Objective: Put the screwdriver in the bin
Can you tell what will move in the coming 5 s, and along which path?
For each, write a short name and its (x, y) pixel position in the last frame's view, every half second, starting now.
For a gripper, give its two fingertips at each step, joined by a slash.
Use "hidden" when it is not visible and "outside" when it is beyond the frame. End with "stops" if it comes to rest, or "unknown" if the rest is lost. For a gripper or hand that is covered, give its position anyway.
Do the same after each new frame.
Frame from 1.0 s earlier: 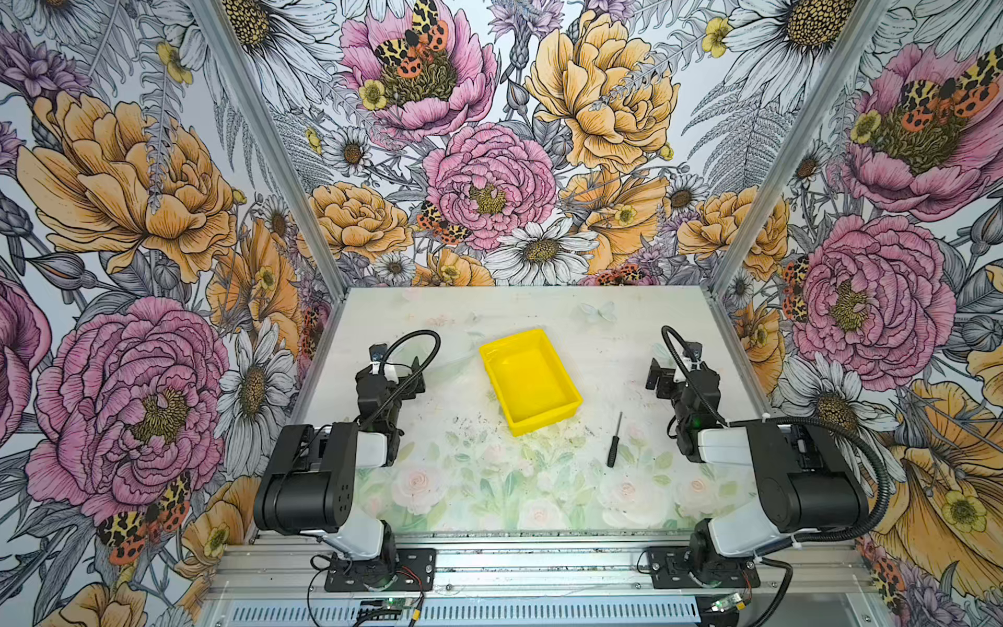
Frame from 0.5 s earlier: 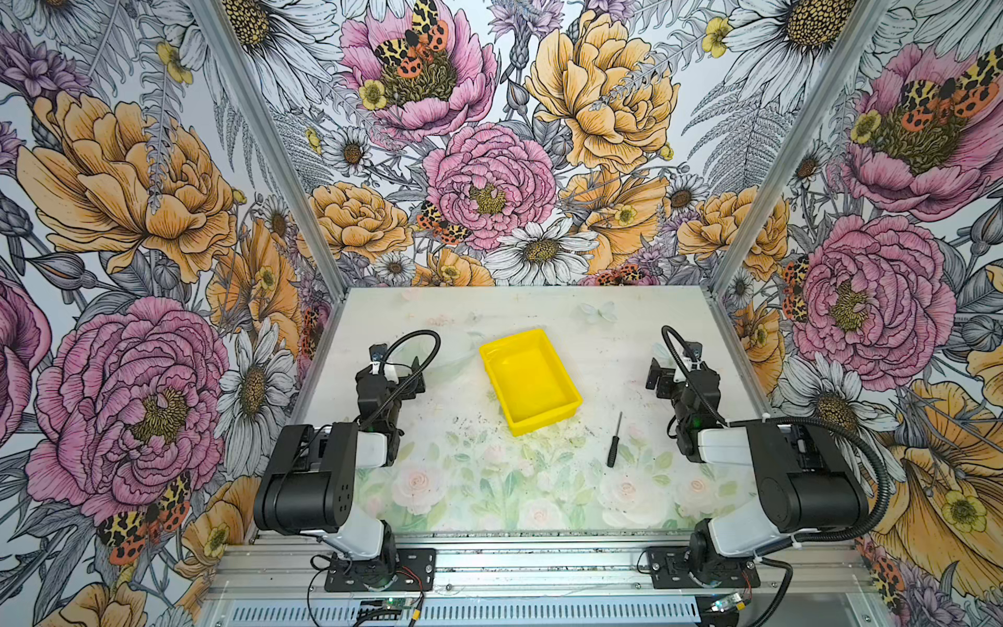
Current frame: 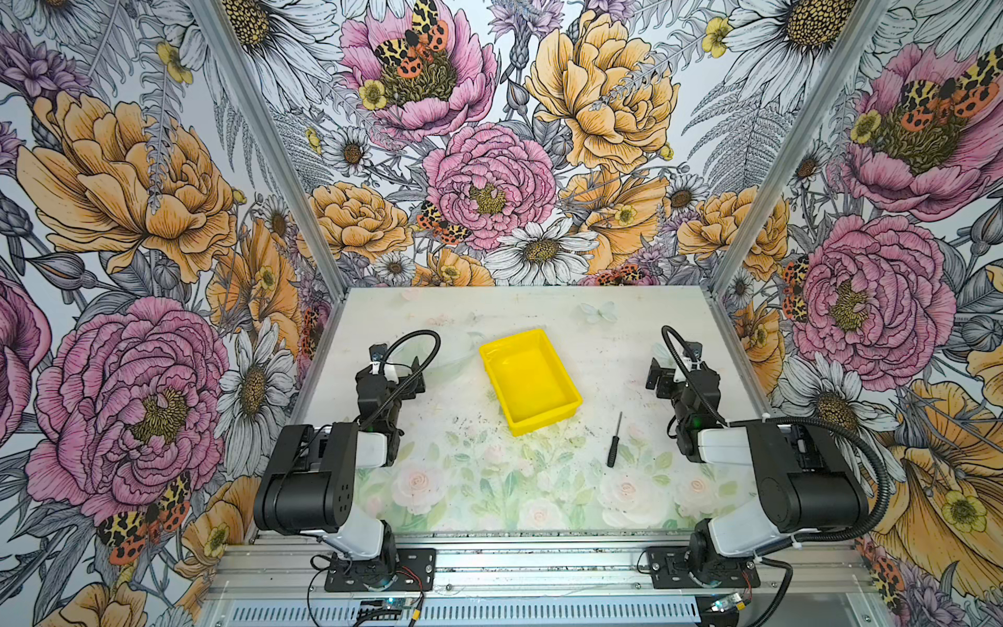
black-handled screwdriver: (614, 442) (614, 442) (614, 442) (614, 442) (614, 442) (614, 442) (614, 442) (615, 442) (616, 442) (616, 442) (607, 404)
left gripper: (415, 359)/(423, 390) (415, 359)/(423, 392) (410, 357)/(419, 389) (403, 351)/(414, 380) (406, 345)/(417, 371) (434, 359)/(437, 386) (464, 375)/(461, 403) (468, 377)/(464, 405) (458, 373)/(457, 401) (444, 368)/(445, 395) (444, 364)/(444, 392)
right gripper: (654, 359)/(647, 387) (654, 361)/(647, 390) (651, 359)/(646, 387) (650, 356)/(645, 385) (650, 365)/(639, 392) (607, 401)/(599, 429) (599, 414)/(592, 442) (605, 429)/(601, 453) (610, 436)/(607, 453) (610, 441)/(609, 454) (602, 409)/(603, 421)

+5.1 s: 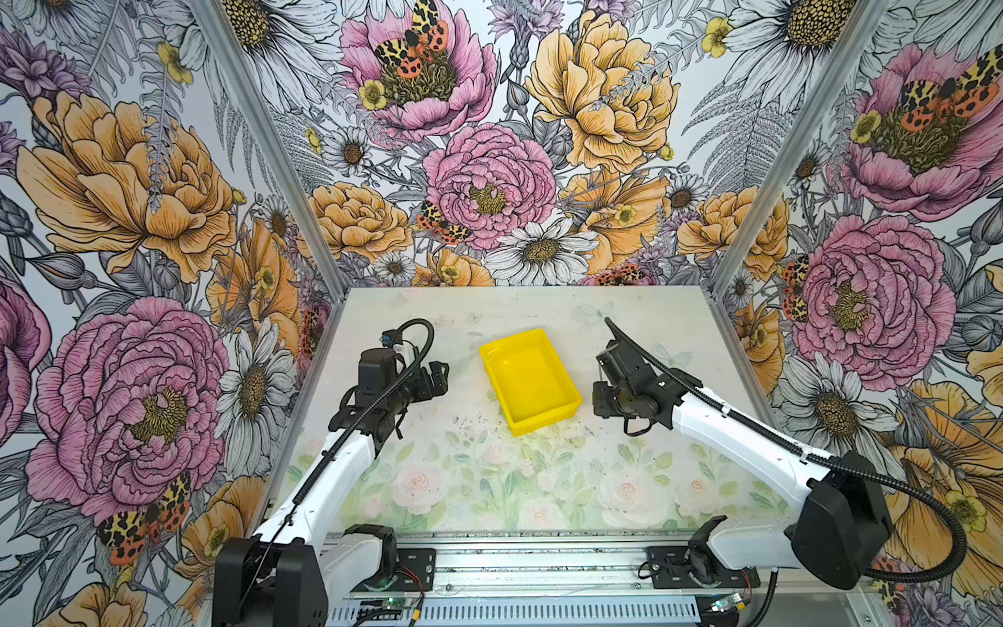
black-handled screwdriver: (603, 390) (569, 357) (542, 363) (531, 380) (528, 390) stops
left gripper: (445, 364)/(445, 392) (451, 365)/(448, 393) (454, 369)/(450, 397) (454, 370)/(450, 398) (454, 370)/(450, 398) (449, 371)/(446, 398) (443, 371)/(442, 398) (411, 369)/(420, 398) (390, 374)/(403, 402) (403, 370)/(413, 399) (414, 363)/(423, 394)
right gripper: (599, 397)/(600, 409) (564, 367)/(567, 378) (538, 372)/(543, 383) (527, 386)/(532, 396) (523, 395)/(530, 404) (527, 377)/(534, 395) (531, 358)/(539, 385) (585, 378)/(589, 406) (651, 404)/(649, 431) (651, 392)/(649, 418) (653, 370)/(648, 397)

